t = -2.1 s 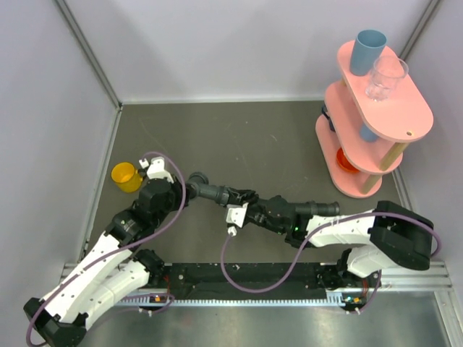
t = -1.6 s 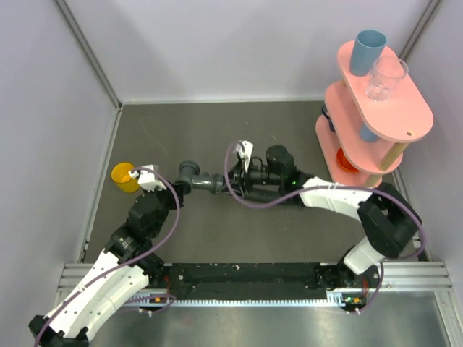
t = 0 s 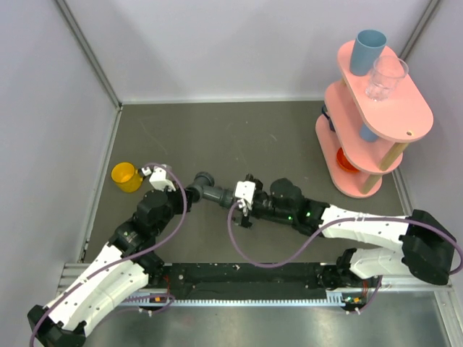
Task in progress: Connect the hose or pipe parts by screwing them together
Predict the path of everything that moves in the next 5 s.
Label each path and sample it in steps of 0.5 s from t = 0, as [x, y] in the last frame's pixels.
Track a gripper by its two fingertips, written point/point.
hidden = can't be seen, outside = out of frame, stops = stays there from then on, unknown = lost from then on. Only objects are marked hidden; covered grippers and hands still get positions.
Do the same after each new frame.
grey T-shaped pipe fitting: [208, 189] [208, 189] [204, 187] [204, 186] [201, 184] [200, 183] [199, 182] [199, 183] [206, 191] [210, 198] [209, 197]
grey corrugated hose: [282, 215] [282, 216] [279, 216] [279, 213] [276, 206] [275, 203] [275, 201] [276, 202] [281, 216] [284, 225] [283, 225]
robot's right gripper: [228, 215]/[235, 187] [226, 212]/[233, 185] [222, 204]/[226, 188] [222, 203]/[226, 190] [220, 199]/[227, 183] [219, 198]/[226, 182] [219, 194]/[226, 178] [218, 192]/[225, 175] [218, 185]/[226, 170] [220, 180]/[229, 162] [226, 220]/[231, 192]

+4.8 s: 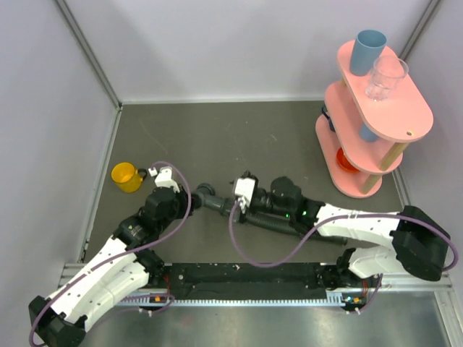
grey T-shaped pipe fitting: [210, 199] [208, 194] [207, 189] [209, 194] [209, 197] [208, 198] [207, 197] [207, 195] [212, 200] [209, 200] [205, 199]
grey corrugated hose: [284, 226] [283, 222] [282, 217] [284, 217] [283, 220] [283, 221] [282, 218] [283, 220] [287, 229] [284, 225] [281, 218]
robot's right gripper: [223, 210]/[230, 183] [226, 217]/[231, 192] [224, 207]/[227, 192] [222, 191]/[228, 177] [226, 182]/[236, 164] [225, 218]/[229, 189] [225, 208]/[227, 196] [223, 204]/[227, 187] [219, 185]/[226, 171] [221, 208]/[228, 180] [224, 219]/[227, 193]

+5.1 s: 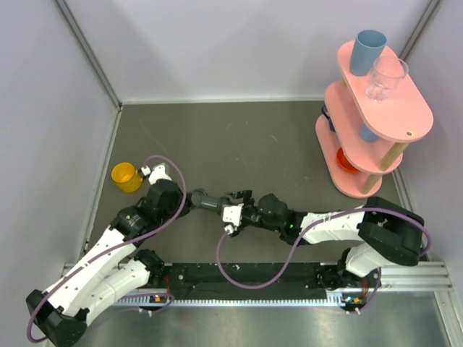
grey T-shaped pipe fitting: [205, 200] [203, 192] [201, 188] [200, 187] [200, 186] [198, 186] [208, 201] [209, 199] stops
grey corrugated hose: [281, 218] [279, 207] [278, 202] [278, 202] [278, 201] [277, 198] [283, 222] [283, 223] [283, 222] stops
robot's left gripper: [187, 203]/[189, 202] [187, 199]/[189, 198] [186, 193]/[188, 192] [186, 193]/[188, 192] [185, 192]/[187, 192] [184, 193]/[187, 192] [191, 204]/[193, 204] [192, 200]/[194, 200] stops
robot's right gripper: [222, 217]/[225, 194] [221, 206]/[225, 191] [220, 199]/[227, 187] [220, 197]/[226, 186] [220, 195]/[225, 185] [220, 192]/[228, 181] [225, 172]/[237, 158] [224, 219]/[227, 191] [223, 213]/[224, 198] [223, 209]/[225, 195] [222, 205]/[227, 191]

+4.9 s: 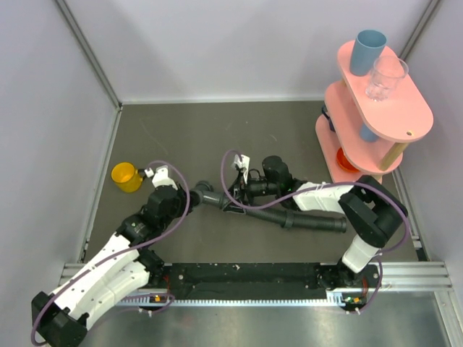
grey T-shaped pipe fitting: [208, 195] [208, 204] [208, 205] [206, 201] [204, 193] [210, 176] [209, 182] [207, 188] [206, 192] [207, 194] [209, 194]
grey corrugated hose: [282, 218] [283, 222] [283, 223] [282, 219] [280, 210] [284, 203] [287, 200] [291, 197] [294, 199] [294, 201] [297, 205]
robot's left gripper: [190, 199]/[192, 199] [191, 209]/[193, 209] [190, 206]/[192, 206] [189, 206]/[191, 205] [189, 198]/[191, 198] [185, 197]/[198, 195] [182, 186]/[197, 183] [181, 187]/[198, 185] [184, 184]/[199, 181] [184, 186]/[199, 183] [194, 187]/[197, 186]
robot's right gripper: [222, 207]/[226, 193] [224, 183]/[233, 170] [224, 213]/[228, 186] [224, 216]/[227, 195] [221, 206]/[224, 193] [225, 196]/[228, 186] [229, 198]/[232, 181] [230, 200]/[232, 183] [230, 202]/[230, 187] stops

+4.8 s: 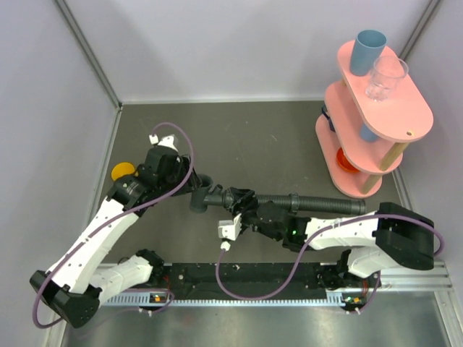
grey T-shaped pipe fitting: [207, 194] [213, 193] [219, 187] [220, 177] [219, 174] [217, 180] [214, 188] stops
grey corrugated hose: [294, 202] [299, 207] [300, 206] [299, 198] [302, 195] [303, 196] [300, 201] [299, 204] [298, 208] [297, 212] [295, 215]
robot's left gripper: [185, 185]/[199, 182] [199, 195]/[199, 195] [206, 188]/[208, 189] [190, 188]/[206, 185] [188, 185]/[203, 182] [189, 182]/[205, 180] [194, 184]/[209, 181] [211, 190]/[218, 189] [211, 184]/[218, 188] [210, 188]/[218, 186] [209, 188]/[216, 182]
robot's right gripper: [230, 203]/[230, 189] [235, 206]/[236, 189] [239, 201]/[243, 187] [240, 190]/[245, 172] [241, 184]/[246, 168] [239, 191]/[243, 175] [237, 195]/[240, 179] [238, 199]/[241, 182] [238, 200]/[241, 181] [236, 209]/[242, 181] [231, 200]/[236, 183]

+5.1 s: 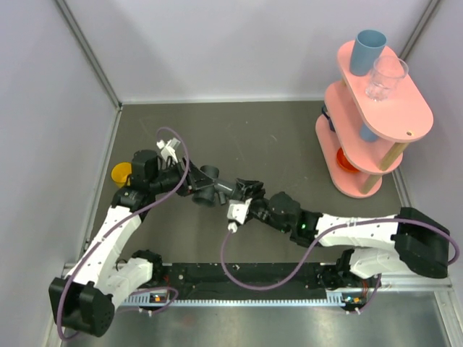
grey corrugated hose: [295, 215] [290, 206] [294, 204] [293, 201] [291, 200] [290, 199] [292, 199] [293, 199] [291, 198] [289, 194] [294, 203]
robot's right gripper: [231, 197]/[236, 180] [231, 198]/[229, 181] [238, 201]/[243, 174] [232, 201]/[240, 175] [233, 194]/[237, 179] [230, 198]/[231, 183] [235, 205]/[241, 177] [232, 198]/[237, 178] [227, 194]/[229, 175] [231, 197]/[235, 172] [234, 205]/[241, 178]

